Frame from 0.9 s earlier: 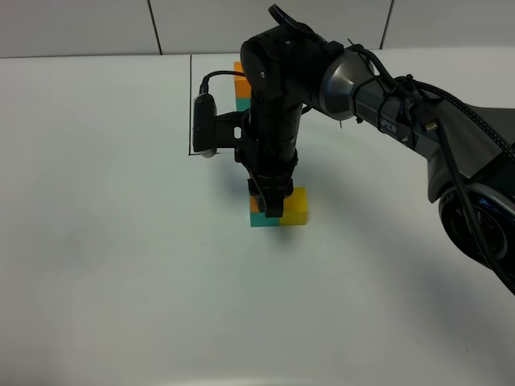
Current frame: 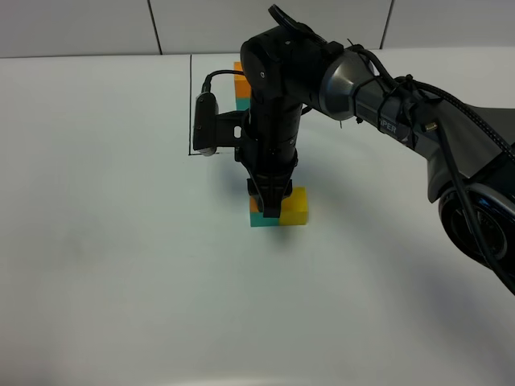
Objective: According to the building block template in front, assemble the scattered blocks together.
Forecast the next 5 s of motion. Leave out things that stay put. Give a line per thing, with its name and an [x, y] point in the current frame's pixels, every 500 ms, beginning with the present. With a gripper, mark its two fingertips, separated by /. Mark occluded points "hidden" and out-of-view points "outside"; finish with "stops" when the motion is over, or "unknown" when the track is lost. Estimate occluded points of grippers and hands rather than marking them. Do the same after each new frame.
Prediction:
black robot gripper: [272, 216]/[267, 188] [270, 217]/[266, 189] [270, 218]/[266, 189] [267, 226]/[268, 181] [327, 229]/[320, 199] [391, 232]/[375, 218] [458, 212]/[437, 207] [497, 142]/[480, 135] outside outside outside

